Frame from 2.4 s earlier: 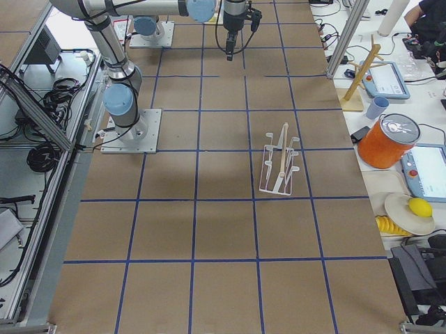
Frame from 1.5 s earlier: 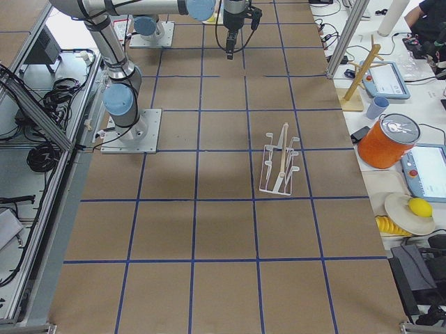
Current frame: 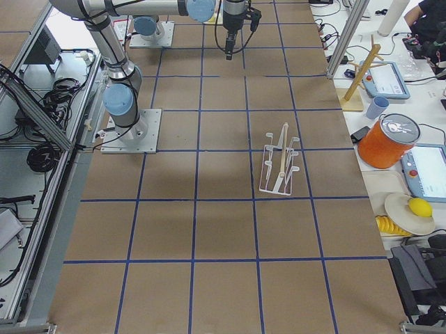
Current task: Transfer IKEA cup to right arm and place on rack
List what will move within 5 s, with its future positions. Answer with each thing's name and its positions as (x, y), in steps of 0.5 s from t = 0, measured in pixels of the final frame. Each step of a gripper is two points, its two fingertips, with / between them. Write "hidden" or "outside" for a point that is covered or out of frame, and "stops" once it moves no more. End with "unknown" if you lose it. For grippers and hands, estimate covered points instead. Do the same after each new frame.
robot's left gripper: outside outside outside outside outside outside/(206, 4) outside/(208, 5) (203, 3)/(207, 8) (202, 4)/(207, 9) (203, 6)/(207, 11) (203, 8)/(207, 12)

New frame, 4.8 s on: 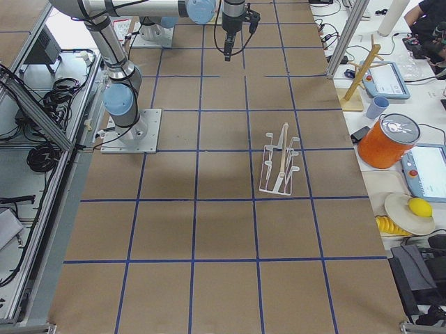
robot's left gripper: (203, 7)/(207, 12) (204, 10)/(206, 13) (206, 10)/(206, 11) (207, 8)/(207, 8) (209, 0)/(209, 1) outside outside outside outside outside outside
robot's right gripper: (231, 47)/(227, 61) (231, 46)/(227, 60) (231, 46)/(227, 60) (231, 45)/(227, 60) (232, 37)/(226, 54) (236, 16)/(224, 33) outside/(225, 5) outside outside outside outside

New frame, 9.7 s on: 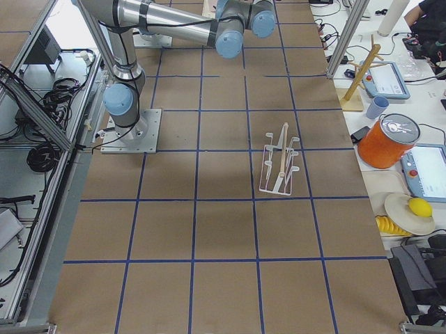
yellow cup: hidden hidden hidden hidden (248, 77) (259, 95) (268, 113) (272, 121) (274, 128) (274, 130) (274, 132)
robot's right gripper: outside (265, 5)/(249, 7) (256, 25)/(242, 33) (251, 48)/(241, 57) (253, 66)/(244, 76) (261, 87)/(253, 97) (277, 104)/(268, 115) (279, 112)/(271, 122) (280, 119)/(271, 129) (280, 121)/(271, 131) (280, 124)/(272, 134)

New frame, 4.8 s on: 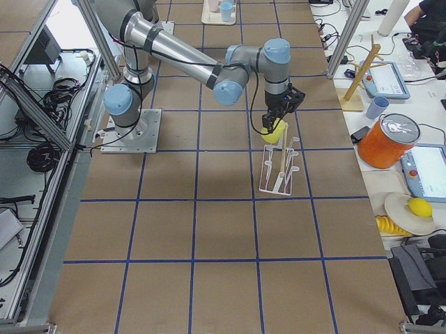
yellow cup: (274, 131) (274, 133) (273, 135) (273, 137) (272, 138) stops
robot's right gripper: (279, 123)/(271, 132) (282, 126)/(273, 135) (280, 128)/(272, 137) (278, 130)/(269, 139) (277, 131)/(269, 140) (276, 133)/(268, 142) (279, 132)/(269, 143) (281, 128)/(269, 141) (274, 116)/(263, 129) (263, 93)/(253, 106) (247, 63)/(240, 76)

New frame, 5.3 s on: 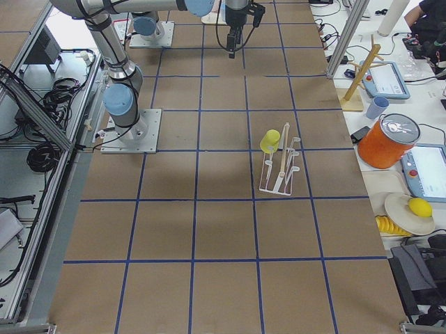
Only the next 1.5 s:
robot's right gripper: (238, 46)/(232, 59) (227, 44)/(223, 57) (226, 45)/(224, 58) (228, 46)/(227, 59)

